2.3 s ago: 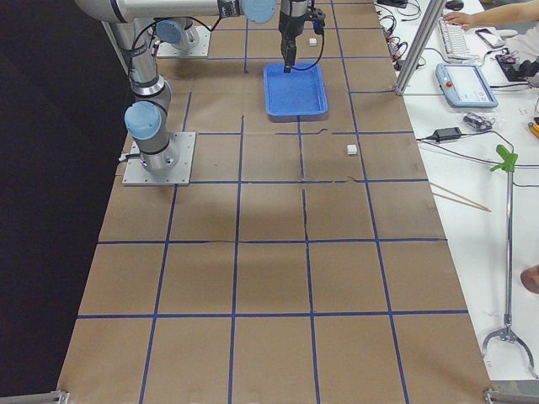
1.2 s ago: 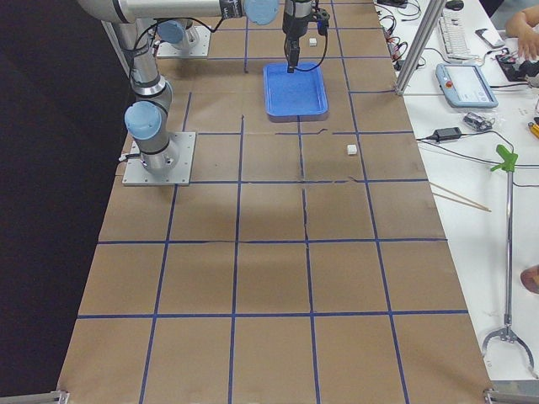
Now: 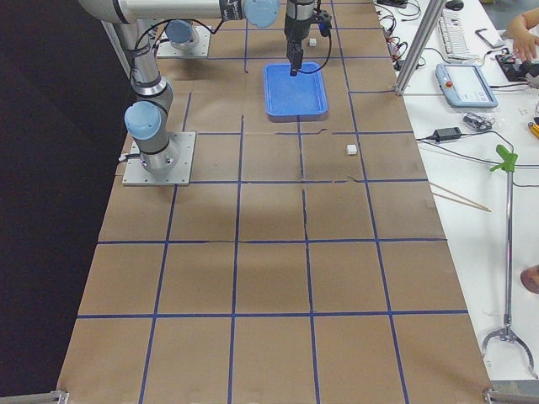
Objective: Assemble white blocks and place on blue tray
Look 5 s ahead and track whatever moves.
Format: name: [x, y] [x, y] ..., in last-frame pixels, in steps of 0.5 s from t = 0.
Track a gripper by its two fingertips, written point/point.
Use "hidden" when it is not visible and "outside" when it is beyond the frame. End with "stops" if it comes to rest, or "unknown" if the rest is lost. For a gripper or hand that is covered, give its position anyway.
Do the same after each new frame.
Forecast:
white block: [312, 42] hidden hidden [312, 42] [308, 50] [301, 64] [293, 78] [290, 85] stops
robot's left gripper: [310, 28]/[311, 38] [311, 34]/[311, 44] [310, 38]/[311, 45] [312, 38]/[312, 42] [310, 48]/[308, 52] [301, 67]/[295, 69] [294, 80]/[287, 81] [293, 86]/[286, 87] [297, 83]/[280, 84] [298, 56]/[278, 58] [289, 17]/[270, 22]
robot's right gripper: [291, 64]/[304, 80] [304, 84]/[327, 95] [332, 101]/[358, 103] [348, 116]/[373, 114] [348, 130]/[371, 129] [345, 142]/[367, 141] [341, 148]/[363, 146] [339, 150]/[360, 148] [345, 150]/[353, 149] [349, 146]/[357, 145] [347, 128]/[356, 127]

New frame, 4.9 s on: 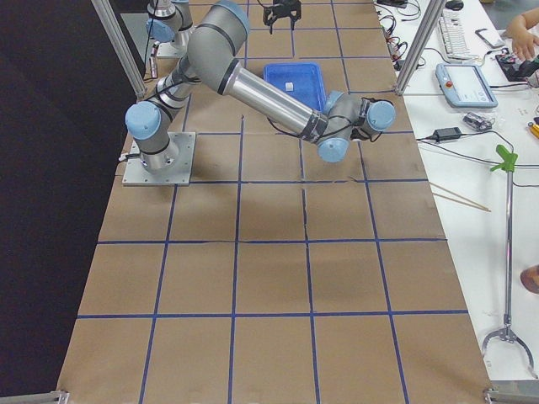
robot's left gripper: [290, 25]/[270, 29] [287, 0]/[271, 8] outside outside outside outside outside stops
robot's right gripper: [350, 134]/[359, 133] [330, 114]/[339, 113] [306, 95]/[314, 95] [291, 87]/[299, 86] [288, 90]/[295, 90] stops

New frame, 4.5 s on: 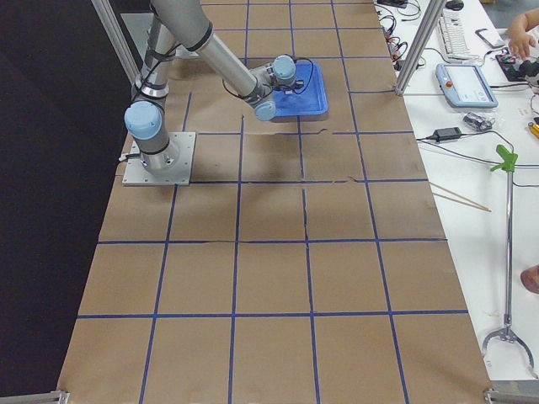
robot's right gripper: [284, 90]/[292, 90] [284, 90]/[291, 90] [284, 91]/[291, 91] [284, 91]/[291, 91] [283, 91]/[292, 91] [282, 91]/[294, 90] [285, 86]/[304, 86] [293, 79]/[313, 81] [306, 80]/[325, 88] [308, 81]/[322, 95] [309, 77]/[316, 94]

